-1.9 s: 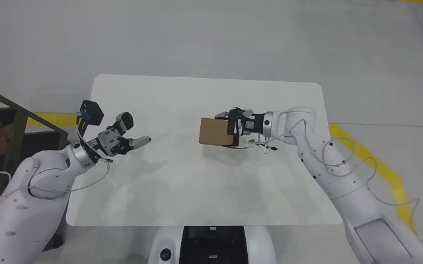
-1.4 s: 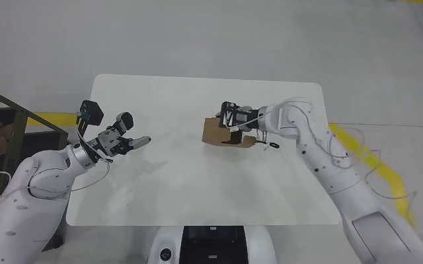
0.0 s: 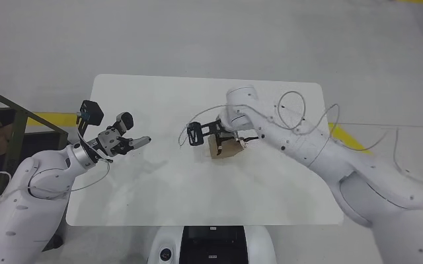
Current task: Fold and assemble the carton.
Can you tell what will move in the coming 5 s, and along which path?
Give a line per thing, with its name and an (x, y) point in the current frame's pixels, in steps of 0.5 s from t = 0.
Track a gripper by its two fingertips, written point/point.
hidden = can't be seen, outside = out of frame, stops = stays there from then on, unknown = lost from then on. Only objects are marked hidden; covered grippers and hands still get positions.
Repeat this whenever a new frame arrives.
robot's left gripper: (131, 116)/(150, 142) (131, 116)/(150, 142) (131, 116)/(150, 142) (131, 116)/(150, 142) (131, 116)/(150, 142) (142, 124)/(158, 151) (155, 126)/(174, 161) (163, 129)/(184, 161) (181, 122)/(202, 151) (185, 123)/(206, 151) (187, 123)/(207, 150)
robot's right gripper: (216, 135)/(216, 134) (214, 138)/(214, 137) (213, 137)/(213, 136) (214, 145)/(208, 123) (211, 135)/(203, 98) (224, 130)/(220, 91) (247, 134)/(245, 94) (245, 135)/(244, 95) (240, 133)/(242, 96) (236, 135)/(236, 98) (231, 136)/(231, 100)

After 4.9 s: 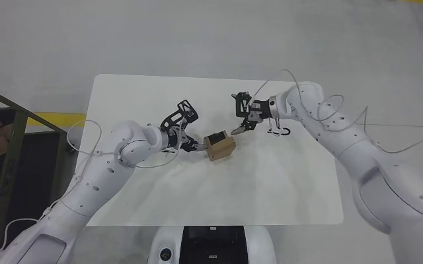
robot's left gripper: (187, 123)/(207, 150) (189, 122)/(209, 149) (189, 122)/(210, 148) (190, 120)/(211, 146) (191, 120)/(213, 147) (194, 120)/(215, 148) (196, 119)/(218, 146) stops
robot's right gripper: (232, 136)/(232, 100) (228, 137)/(227, 102) (225, 139)/(224, 104) (224, 140)/(222, 105) (222, 140)/(220, 106) (223, 140)/(221, 106) (224, 140)/(222, 106) (227, 139)/(226, 105) (229, 140)/(226, 105) (238, 129)/(239, 94) (250, 125)/(249, 86)

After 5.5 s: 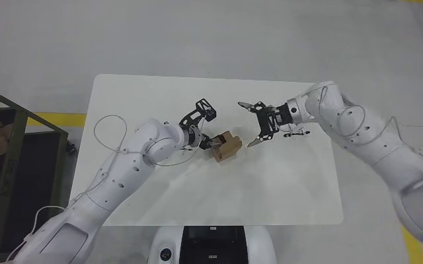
robot's left gripper: (197, 121)/(220, 148) (196, 120)/(220, 146) (192, 117)/(216, 142) (185, 118)/(210, 141) (184, 118)/(208, 142) (185, 117)/(211, 138) (193, 124)/(216, 148) (171, 105)/(199, 128) (188, 121)/(213, 148) (192, 117)/(216, 143) (192, 117)/(216, 142)
robot's right gripper: (249, 148)/(237, 107) (239, 149)/(231, 109) (236, 143)/(233, 105) (235, 140)/(233, 103) (234, 137)/(235, 100) (236, 139)/(235, 103) stops

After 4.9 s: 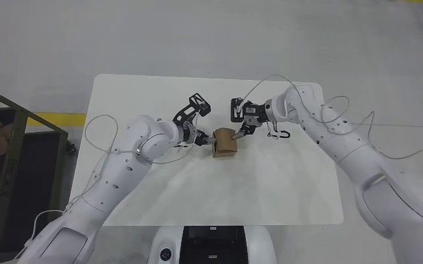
robot's left gripper: (192, 117)/(216, 143) (188, 112)/(214, 138) (193, 115)/(217, 141) (189, 109)/(214, 134) (192, 113)/(216, 139) (191, 115)/(215, 141) (190, 115)/(215, 140) (189, 113)/(214, 138) (189, 115)/(213, 140) (189, 115)/(213, 139) (185, 112)/(210, 135)

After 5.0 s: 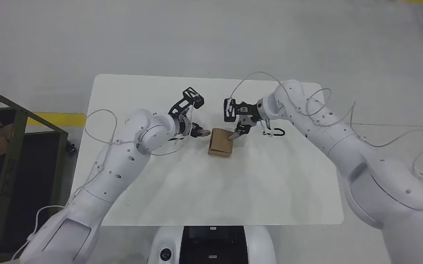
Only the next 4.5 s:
robot's left gripper: (185, 112)/(210, 135) (192, 116)/(216, 142) (191, 114)/(216, 139) (189, 113)/(214, 137) (191, 114)/(215, 138) (192, 116)/(216, 140) (191, 115)/(215, 140) (192, 116)/(215, 141) (180, 103)/(205, 126) (149, 87)/(178, 112)
robot's right gripper: (229, 141)/(228, 107) (228, 141)/(228, 107) (229, 141)/(228, 107) (228, 141)/(227, 107) (228, 141)/(227, 107) (228, 141)/(227, 107) (228, 141)/(227, 107) (228, 141)/(227, 107) (228, 133)/(227, 97) (240, 114)/(244, 75)

